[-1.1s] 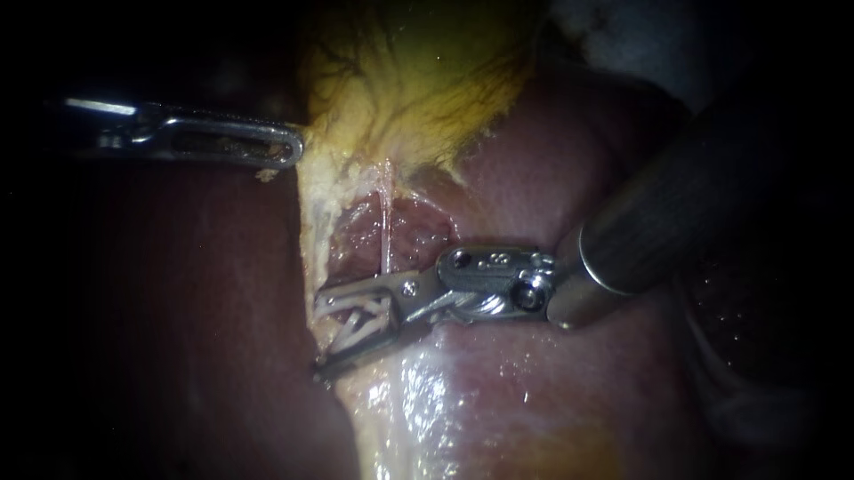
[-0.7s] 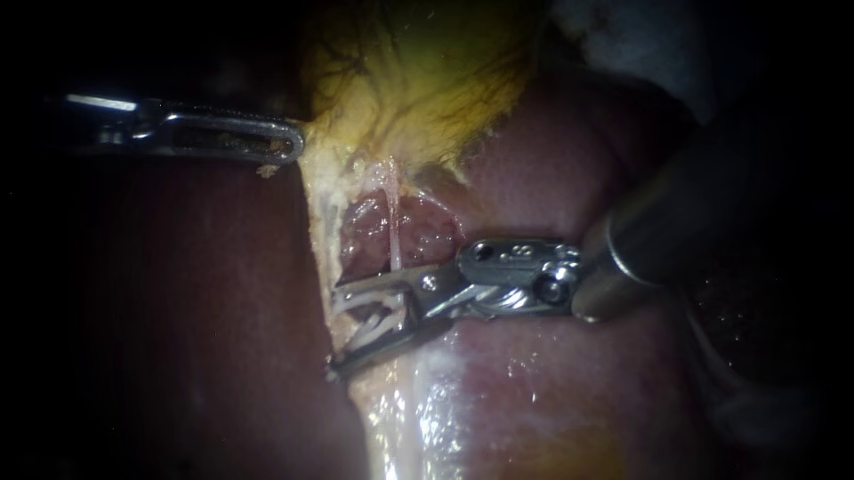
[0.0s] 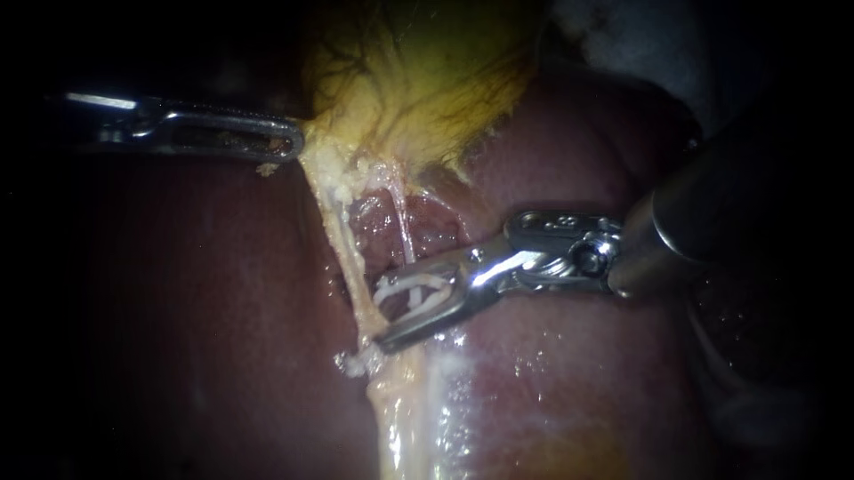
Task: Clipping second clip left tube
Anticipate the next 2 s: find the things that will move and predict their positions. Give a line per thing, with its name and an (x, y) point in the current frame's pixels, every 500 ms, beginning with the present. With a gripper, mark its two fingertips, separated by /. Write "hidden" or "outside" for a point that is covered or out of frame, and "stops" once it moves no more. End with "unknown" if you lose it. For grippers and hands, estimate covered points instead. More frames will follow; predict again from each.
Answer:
white surgical clip: (407, 299) (404, 302) (388, 321) (369, 340) (352, 342)
right gripper: (375, 285)/(376, 345) (376, 292)/(371, 345) (355, 316)/(356, 364) (329, 341)/(340, 381) (315, 345)/(322, 366)

